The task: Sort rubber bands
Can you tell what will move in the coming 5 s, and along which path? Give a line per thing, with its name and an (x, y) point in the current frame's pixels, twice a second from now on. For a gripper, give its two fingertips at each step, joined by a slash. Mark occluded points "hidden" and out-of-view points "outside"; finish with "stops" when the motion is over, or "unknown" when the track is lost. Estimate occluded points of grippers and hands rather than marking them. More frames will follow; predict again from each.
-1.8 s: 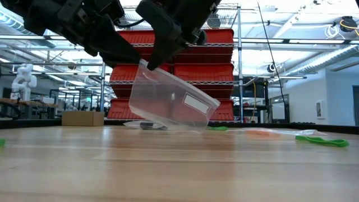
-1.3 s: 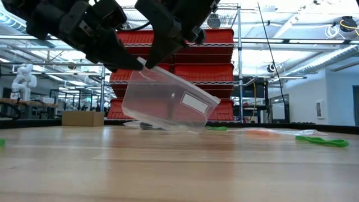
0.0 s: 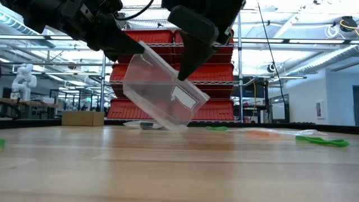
clear zip bag with white label: (162, 89) (162, 82) (163, 83) (163, 83) (163, 84) (162, 85) (161, 85) (158, 83) (152, 83) (148, 83) (146, 82)
robot's left gripper: (143, 50)/(143, 50) (142, 43)/(142, 43) (140, 44)/(140, 44) stops
robot's right gripper: (182, 78)/(182, 78) (195, 83)/(195, 83) (207, 70)/(207, 70) (238, 54)/(238, 55) (202, 40)/(202, 40) (171, 47)/(171, 47) (167, 56)/(167, 56) (160, 75)/(160, 75) (147, 87)/(147, 87) (144, 72)/(144, 72) (145, 78)/(145, 78)

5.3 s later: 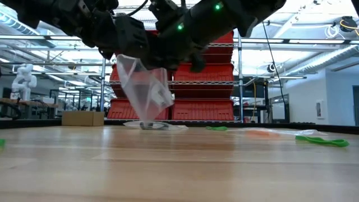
clear zip bag with white label: (145, 82) (130, 80) (127, 79) (137, 73) (152, 71) (160, 82) (165, 85) stops
green rubber band: (217, 128) (217, 128) (217, 128) (217, 128) (217, 128) (217, 128) (217, 128) (217, 128) (216, 127) (212, 120) (193, 78)
robot's right gripper: (136, 68)/(138, 69) (120, 77)/(133, 81) (108, 67)/(123, 76) (132, 38)/(147, 54) (143, 34)/(157, 50) (149, 29)/(164, 46) (195, 53)/(205, 57) (219, 117)/(227, 115) (214, 135)/(221, 134) (212, 125)/(212, 125) (198, 64)/(198, 64)

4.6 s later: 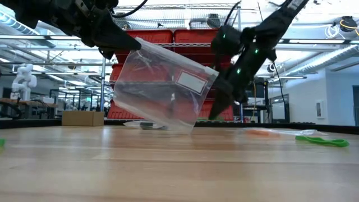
clear zip bag with white label: (164, 85) (164, 85) (164, 85) (164, 85) (160, 86) (157, 84) (157, 85) (158, 87) (159, 86) (159, 84) (152, 81)
green rubber band: (211, 118) (188, 68) (167, 29) (165, 33) (170, 50) (171, 61) (172, 65) (169, 77) (167, 86) (164, 90) (151, 92)
robot's right gripper: (209, 119)/(209, 119) (190, 43)/(190, 43) (165, 27)/(165, 27) (164, 35)/(164, 35) (169, 51)/(169, 51) (170, 61)/(170, 61) (169, 66)/(169, 66) (169, 64)/(170, 66) (162, 58)/(165, 63) (157, 66)/(157, 66) (152, 81)/(152, 81)

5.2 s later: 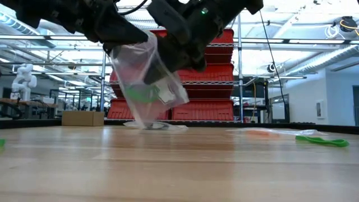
clear zip bag with white label: (149, 79) (158, 81) (167, 83) (171, 88) stops
green rubber band: (144, 92) (158, 89) (173, 87) (179, 104) stops
green rubber band: (322, 141) (322, 141) (322, 141) (322, 141) (321, 141) (310, 134) (270, 94) (225, 61) (193, 47) (192, 50) (190, 53)
robot's left gripper: (147, 39)/(147, 39) (146, 48)/(146, 48) stops
robot's right gripper: (146, 83)/(147, 84) (138, 80)/(151, 86) (155, 56)/(166, 65) (196, 25)/(204, 38) (318, 103)/(326, 102) (329, 153)/(344, 151) (314, 140)/(314, 140) (213, 30)/(213, 30) (198, 46)/(198, 46) (198, 45)/(198, 45) (196, 50)/(196, 50)

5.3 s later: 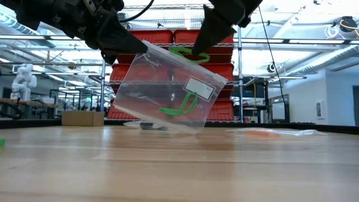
clear zip bag with white label: (168, 90) (168, 90) (168, 90) (167, 89) (163, 89) (158, 89) (160, 94) (153, 98) (138, 96) (134, 93) (133, 93)
green rubber band: (180, 105) (180, 105) (180, 105) (175, 107) (166, 110) (163, 112) (169, 116) (165, 118) (150, 110) (144, 99) (143, 100)
green rubber band: (189, 56) (184, 56) (180, 56) (172, 60) (165, 69) (162, 83) (162, 97) (152, 107) (137, 103) (132, 96) (131, 98)
green rubber band: (1, 143) (1, 143) (1, 143) (1, 143) (1, 143) (1, 143) (1, 143) (1, 143) (1, 143) (2, 143) (38, 102)
robot's left gripper: (146, 50)/(146, 50) (146, 50)/(146, 50) (146, 50)/(146, 50) (146, 50)/(146, 50) (146, 50)/(146, 50) (146, 50)/(146, 50) (145, 54)/(145, 54) (133, 69)/(133, 69) (116, 55)/(116, 55) (110, 50)/(110, 50) (110, 49)/(110, 49)
robot's right gripper: (194, 52)/(194, 52) (184, 52)/(184, 52) (186, 45)/(186, 45) (181, 61)/(181, 61) (168, 77)/(168, 77) (159, 77)/(166, 81) (170, 36)/(178, 46) (121, 20)/(131, 42) (26, 67)/(48, 78) outside/(1, 138) (20, 143)/(20, 143)

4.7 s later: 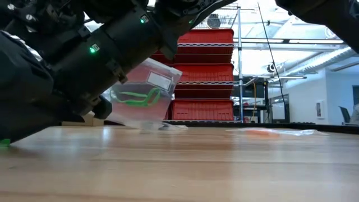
clear zip bag with white label: (134, 93) (132, 93) (133, 94) (134, 95) (135, 95) (135, 95) (134, 95) (128, 96) (120, 97) (127, 97) (134, 97)
green rubber band: (144, 98) (143, 102) (145, 105) (148, 109) (149, 111) (149, 111) (148, 111) (142, 115) (136, 118) (140, 118) (144, 118)
green rubber band: (131, 96) (131, 100) (133, 103) (135, 106) (136, 108) (136, 108) (135, 109) (128, 110) (120, 113) (124, 113) (127, 115)
green rubber band: (3, 143) (61, 75) (100, 58) (134, 52) (154, 51) (153, 54) (147, 64) (132, 76) (130, 82) (129, 84) (127, 84)
robot's left gripper: (110, 50)/(110, 50) (110, 51)/(110, 51) (114, 54)/(114, 54) (115, 58)/(115, 58) (115, 58)/(115, 58) (115, 58)/(115, 58) (115, 58)/(115, 58) (113, 58)/(113, 58) (113, 58)/(113, 58) (112, 58)/(112, 58) (112, 61)/(112, 61)
robot's right gripper: outside/(1, 143) (68, 109)/(68, 109) (150, 29)/(150, 29) (162, 49)/(162, 49) (164, 35)/(164, 35) (162, 43)/(162, 43) (157, 55)/(157, 55) (141, 65)/(141, 65) (142, 71)/(142, 71) (145, 75)/(145, 75) (131, 70)/(131, 70)

